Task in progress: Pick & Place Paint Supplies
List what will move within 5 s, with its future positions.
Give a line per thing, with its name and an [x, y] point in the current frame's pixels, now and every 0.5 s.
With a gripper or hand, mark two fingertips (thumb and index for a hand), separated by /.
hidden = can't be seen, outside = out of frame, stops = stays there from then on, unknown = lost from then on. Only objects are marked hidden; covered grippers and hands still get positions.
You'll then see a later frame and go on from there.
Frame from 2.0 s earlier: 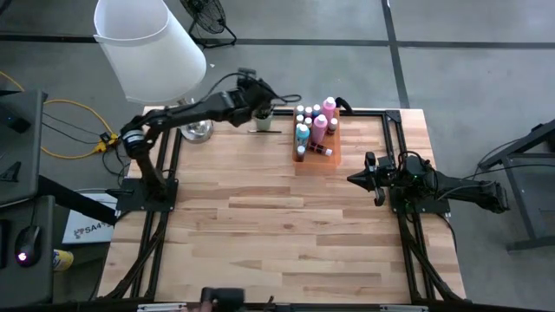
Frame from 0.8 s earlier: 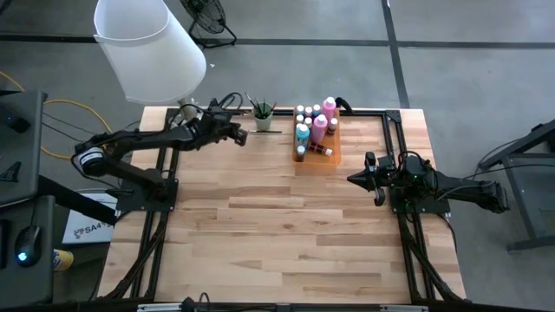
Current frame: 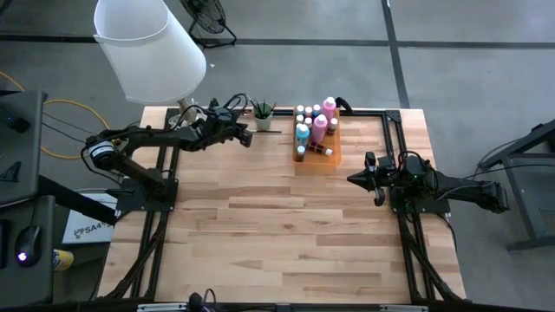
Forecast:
hand on the right: outside outside outside outside [215, 304]/[201, 301] [218, 296]/[201, 291] [219, 290]/[202, 284] [222, 284]/[206, 276] [223, 283]/[208, 275] stops
robot's left gripper: [247, 124]/[247, 124] [245, 112]/[245, 112] [244, 114]/[244, 114] [241, 127]/[245, 132] [245, 131]/[248, 137] [243, 127]/[246, 134] [243, 127]/[245, 134] [246, 128]/[248, 134] stops

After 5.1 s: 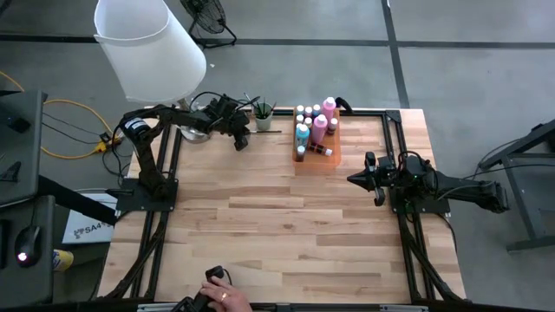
thin dark paintbrush: [265, 132] [265, 135] [265, 138] [265, 145] [268, 120] [271, 110] [270, 110] [268, 109] [264, 107] stops
hand on the right: [226, 284]/[212, 277] [229, 293]/[215, 287] [231, 300]/[218, 295] outside outside outside outside [220, 306]/[211, 299] [218, 306]/[208, 302] outside outside
robot's left gripper: [248, 131]/[249, 132] [246, 135]/[247, 135] [248, 141]/[248, 141] [245, 145]/[245, 145] [244, 115]/[244, 115] [237, 100]/[237, 100] [237, 99]/[237, 99] [243, 99]/[242, 100] [244, 91]/[244, 93] [245, 115]/[245, 115] [239, 135]/[239, 135]

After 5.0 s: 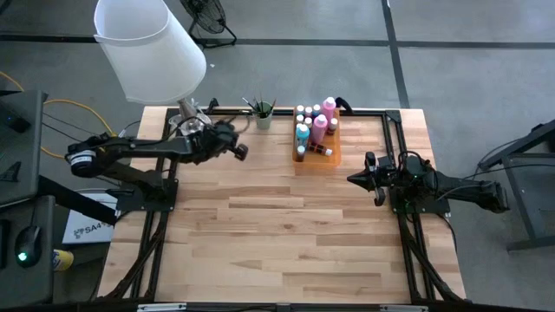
robot's left gripper: [239, 135]/[239, 135] [242, 119]/[242, 119] [243, 110]/[243, 110] [250, 108]/[250, 108] [255, 110]/[255, 110] [257, 106]/[257, 106] [260, 143]/[260, 143] [235, 152]/[235, 152] [222, 165]/[222, 165] [219, 168]/[219, 168] [219, 169]/[219, 169]

